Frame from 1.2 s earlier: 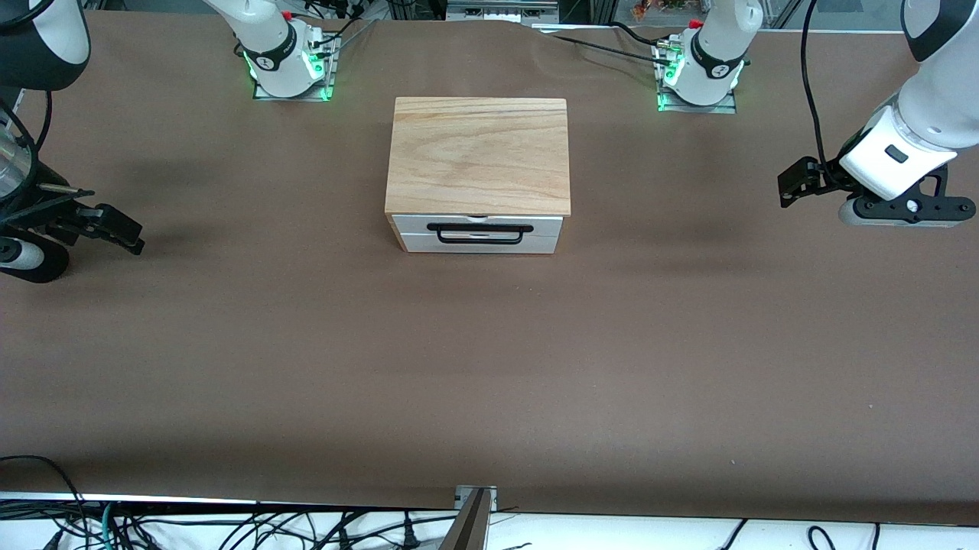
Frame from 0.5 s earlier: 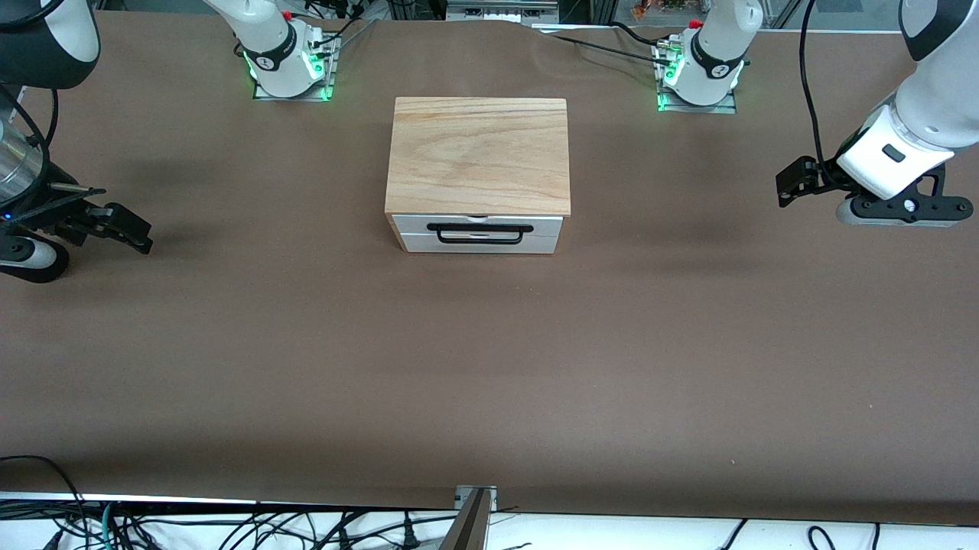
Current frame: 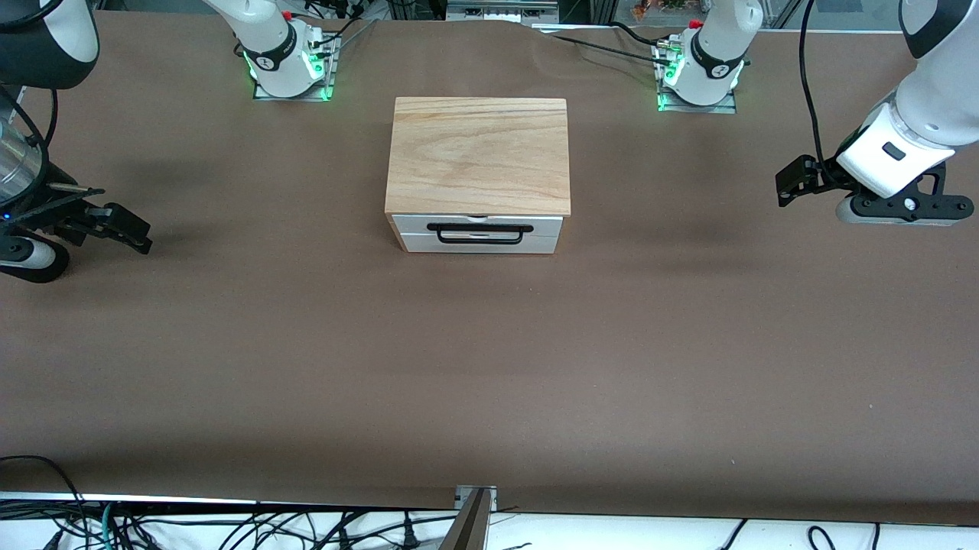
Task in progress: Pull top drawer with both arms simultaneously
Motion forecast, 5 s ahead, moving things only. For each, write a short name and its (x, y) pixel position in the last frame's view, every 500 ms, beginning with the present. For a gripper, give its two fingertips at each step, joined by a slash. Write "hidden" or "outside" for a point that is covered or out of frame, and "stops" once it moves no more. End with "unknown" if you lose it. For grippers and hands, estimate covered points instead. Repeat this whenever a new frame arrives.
robot's left gripper: (782, 200)/(843, 202) (782, 200)/(844, 202) (781, 199)/(842, 201) (776, 199)/(837, 202) (740, 204)/(796, 210) (653, 211)/(695, 221) (572, 221)/(596, 239) (541, 233)/(547, 250) (521, 228)/(524, 242) stops
robot's right gripper: (85, 241)/(144, 248) (84, 241)/(143, 248) (83, 241)/(143, 248) (107, 250)/(165, 257) (191, 263)/(244, 264) (271, 277)/(307, 275) (356, 303)/(368, 291) (419, 285)/(426, 270) (436, 269)/(435, 250) (446, 254)/(441, 237) (449, 249)/(445, 235)

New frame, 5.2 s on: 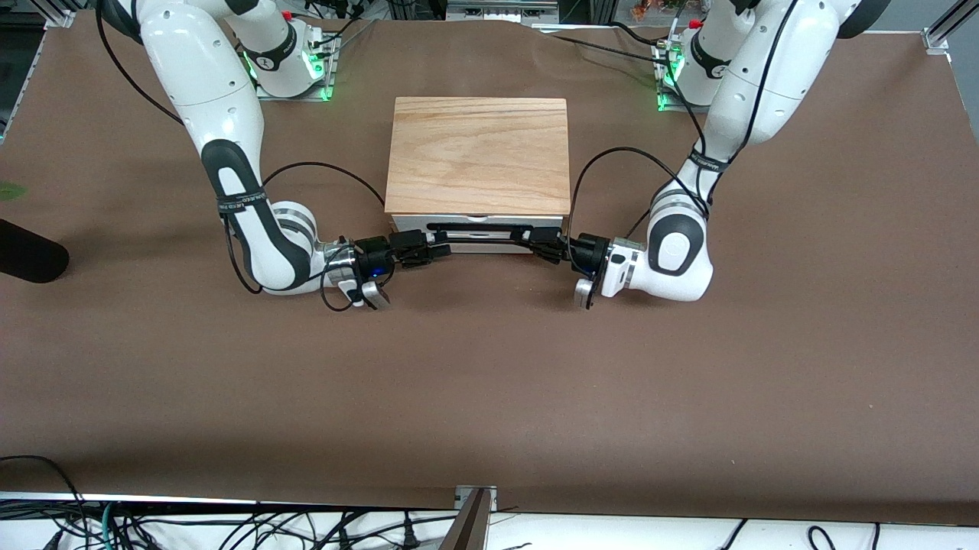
wooden drawer with white front and black handle: (477, 171) (477, 171) (477, 171) (477, 172) (476, 183) (475, 211) (475, 237) (476, 250) stops
robot's left gripper: (511, 234)/(512, 238) (510, 234)/(511, 237) (510, 234)/(511, 237) (510, 234)/(511, 238) (509, 246)/(509, 250) (507, 281)/(508, 284) (507, 310)/(508, 312) (506, 314)/(509, 319) (506, 310)/(512, 319) (533, 307)/(551, 318) (602, 303)/(637, 327)
robot's right gripper: (451, 247)/(448, 236) (453, 244)/(452, 237) (454, 241)/(452, 234) (455, 240)/(454, 237) (452, 251)/(452, 248) (449, 286)/(449, 284) (448, 316)/(448, 314) (451, 328)/(450, 326) (422, 366)/(420, 362) (351, 369)/(365, 364) (260, 348)/(293, 343)

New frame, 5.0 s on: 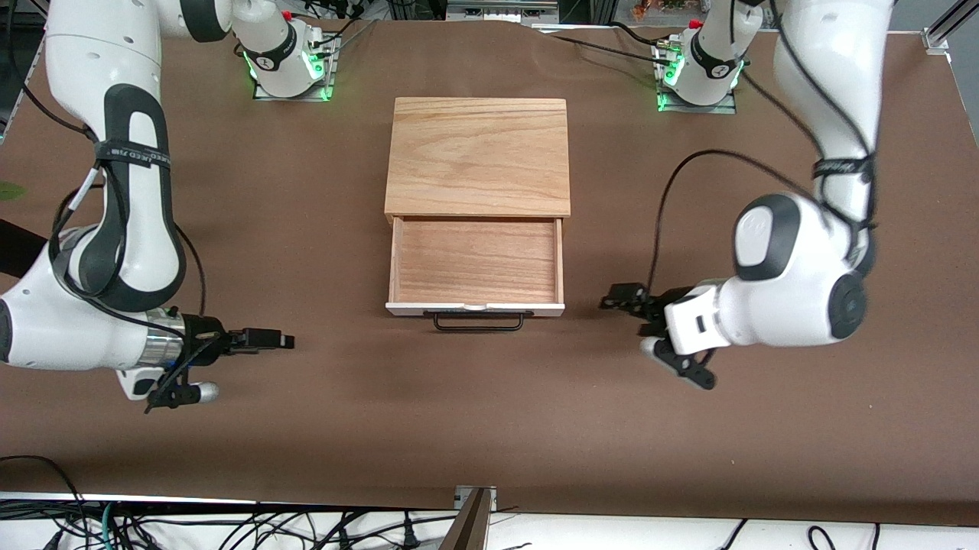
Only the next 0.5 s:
robot's left gripper: (602, 303)/(637, 327) (727, 265)/(780, 292)
robot's right gripper: (260, 348)/(293, 343) (201, 318)/(245, 317)

